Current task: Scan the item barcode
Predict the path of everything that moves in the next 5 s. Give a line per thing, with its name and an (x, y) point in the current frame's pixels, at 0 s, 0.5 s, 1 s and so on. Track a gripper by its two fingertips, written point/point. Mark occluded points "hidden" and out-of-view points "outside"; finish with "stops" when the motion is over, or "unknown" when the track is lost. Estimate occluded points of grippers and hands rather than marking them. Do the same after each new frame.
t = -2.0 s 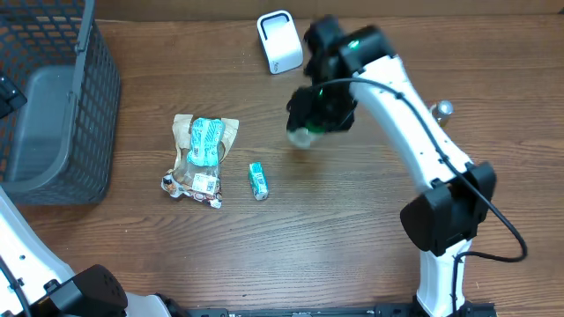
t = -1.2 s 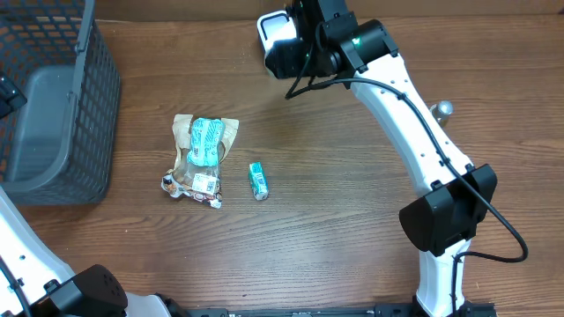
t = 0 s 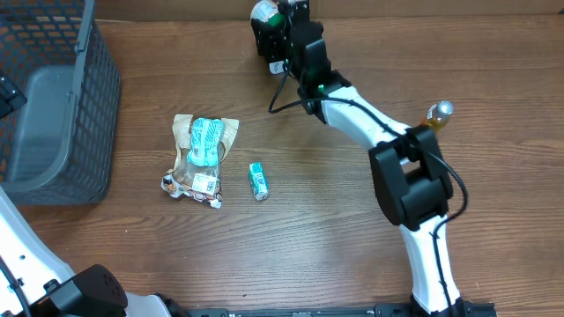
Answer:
small jar with green lid: (268, 15) (271, 10) (275, 15) (280, 19) (284, 25) hidden hidden (368, 142) stops
robot's right gripper: (261, 25)/(284, 21) (263, 18)/(286, 15) (267, 21)/(290, 18) (274, 25)/(296, 23) (275, 33)/(297, 31) (313, 52)/(341, 51) (352, 125)/(377, 125) (359, 139)/(383, 143) (356, 143)/(383, 148) (357, 133)/(388, 137) (346, 96)/(375, 97)

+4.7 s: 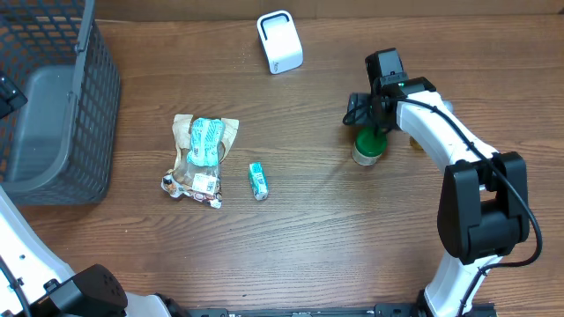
robot's right gripper: (354, 114)/(385, 117) (319, 105)/(346, 104) (262, 153)/(296, 142) (252, 163)/(285, 150) (252, 163)/(285, 150) (254, 160)/(282, 149) (254, 156)/(254, 156) (237, 183)/(237, 183) (256, 176)/(259, 174) (258, 174)/(267, 169) (260, 177)/(273, 170)

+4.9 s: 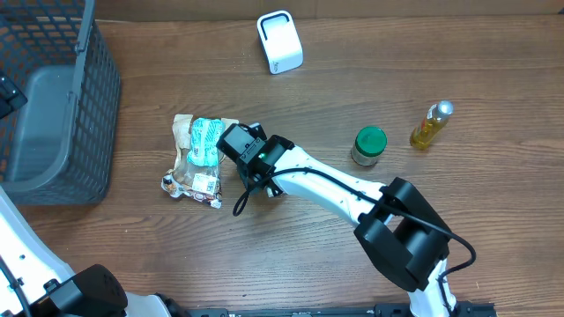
robot's right gripper: (259, 176)/(272, 169) (269, 177)/(281, 171) (280, 172)/(291, 165) (281, 182)/(291, 175) (289, 179)/(301, 171) (281, 175)/(293, 168) (287, 176)/(293, 172) (287, 175)/(292, 172) (287, 175)/(292, 172) (289, 172)/(289, 171) (278, 160)/(278, 160)

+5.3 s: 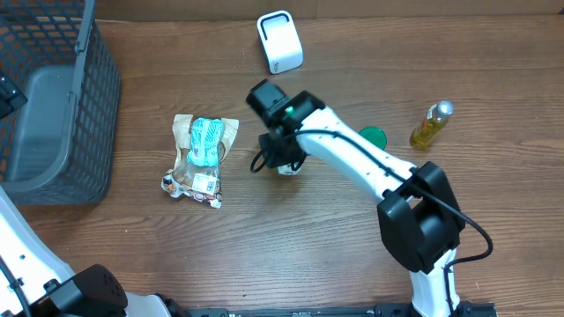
small teal tissue pack: (287, 159) (286, 160) (285, 161) (284, 163) (277, 138) (268, 102) (264, 52) (266, 35) (262, 27) (272, 23) (285, 47)
robot's right gripper: (283, 157)/(283, 157) (283, 158)/(283, 158) (282, 159)/(282, 159) (282, 159)/(282, 159) (281, 158)/(281, 158) (270, 93)/(270, 93) (268, 54)/(268, 54) (271, 39)/(271, 39) (264, 33)/(264, 33) (285, 26)/(285, 26) (284, 43)/(284, 43)

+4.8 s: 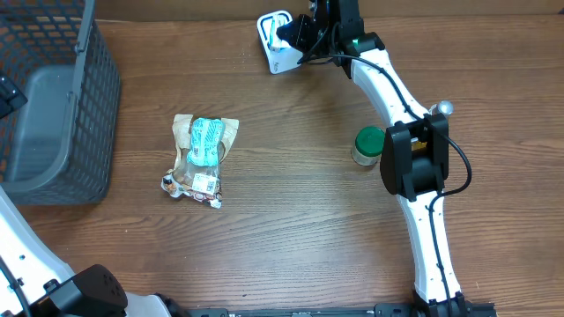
small teal tissue pack: (277, 33) (296, 68) (311, 122) (330, 149) (348, 149) stops
robot's right gripper: (282, 36)/(282, 36) (295, 54)/(295, 54) (319, 127)/(319, 127) (326, 149)/(326, 149) (351, 146)/(351, 146) (346, 146)/(359, 145) (341, 144)/(358, 142) (280, 145)/(317, 143) (246, 141)/(281, 144) (214, 149)/(241, 151) (204, 143)/(228, 147)

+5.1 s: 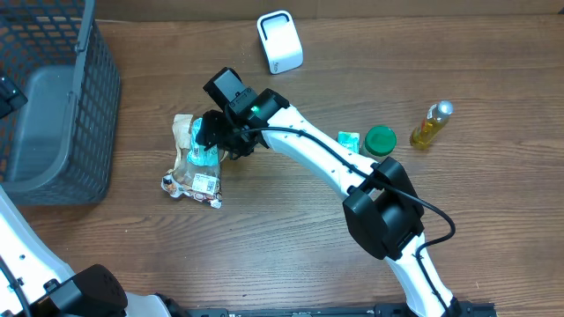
flat turquoise wrapped packet: (205, 142) (205, 142) (205, 142) (206, 142) (206, 143) (224, 142) (257, 144) (268, 152) (269, 154) (271, 156) (272, 158)
robot's right gripper: (205, 142)/(227, 147) (207, 139)/(229, 144) (210, 142)/(228, 147) (211, 145)/(224, 149) (217, 149)/(217, 149) (229, 143)/(229, 143) (273, 147)/(273, 147) (280, 158)/(281, 158) (271, 160)/(296, 160) (278, 141)/(301, 141) (269, 153)/(269, 153)

